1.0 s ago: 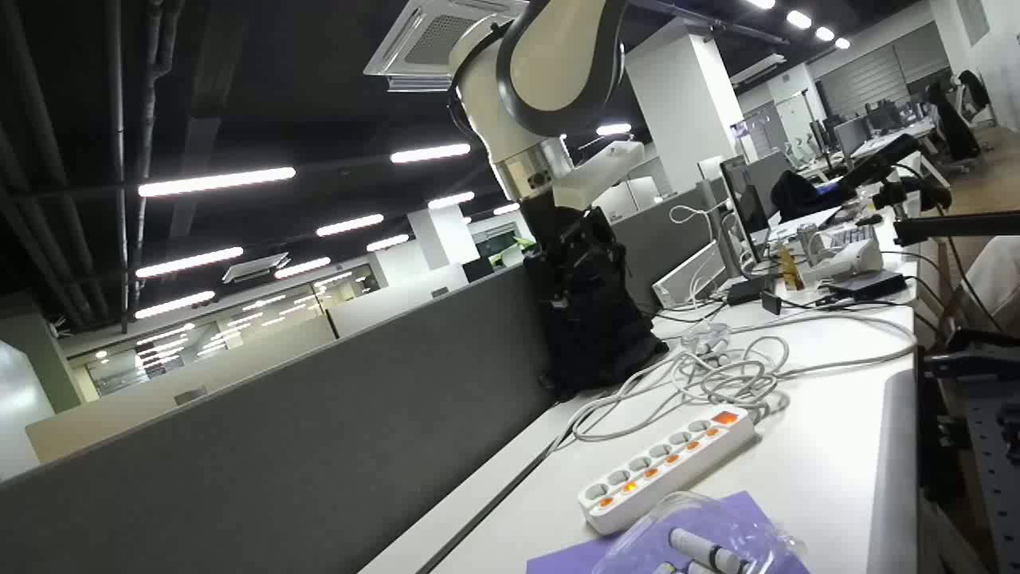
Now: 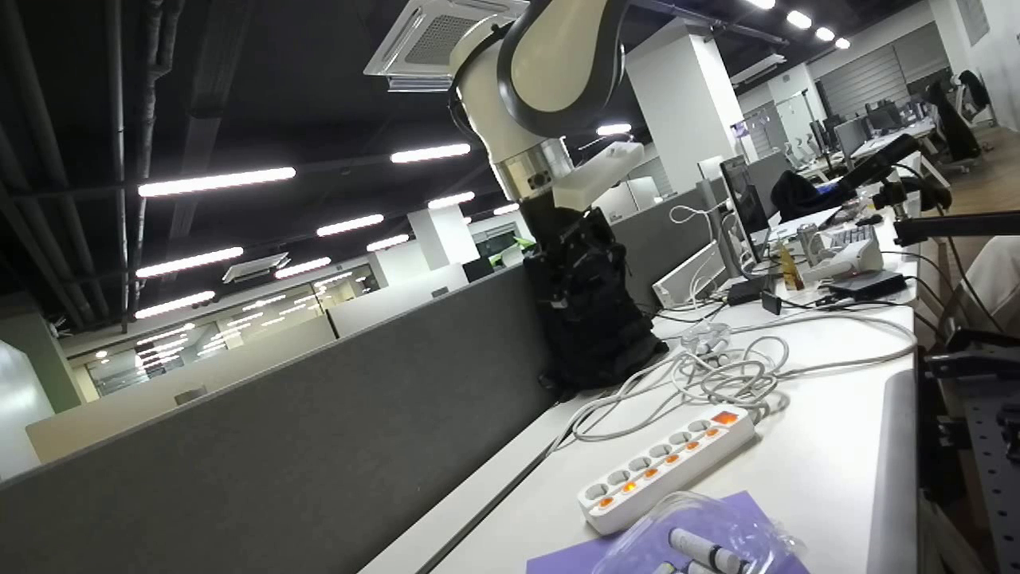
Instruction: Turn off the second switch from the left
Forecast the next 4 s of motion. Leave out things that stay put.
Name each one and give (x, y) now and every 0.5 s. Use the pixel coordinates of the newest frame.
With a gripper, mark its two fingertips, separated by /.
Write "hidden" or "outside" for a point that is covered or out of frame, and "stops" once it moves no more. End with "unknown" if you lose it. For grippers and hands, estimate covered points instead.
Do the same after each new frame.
black robot gripper: (579, 316)/(618, 281) (592, 358)/(621, 333) (606, 401)/(624, 386) (618, 437)/(627, 431) (623, 451)/(629, 448) (624, 461)/(631, 458) (626, 474)/(633, 471) (628, 485)/(634, 482) (628, 488)/(634, 485)

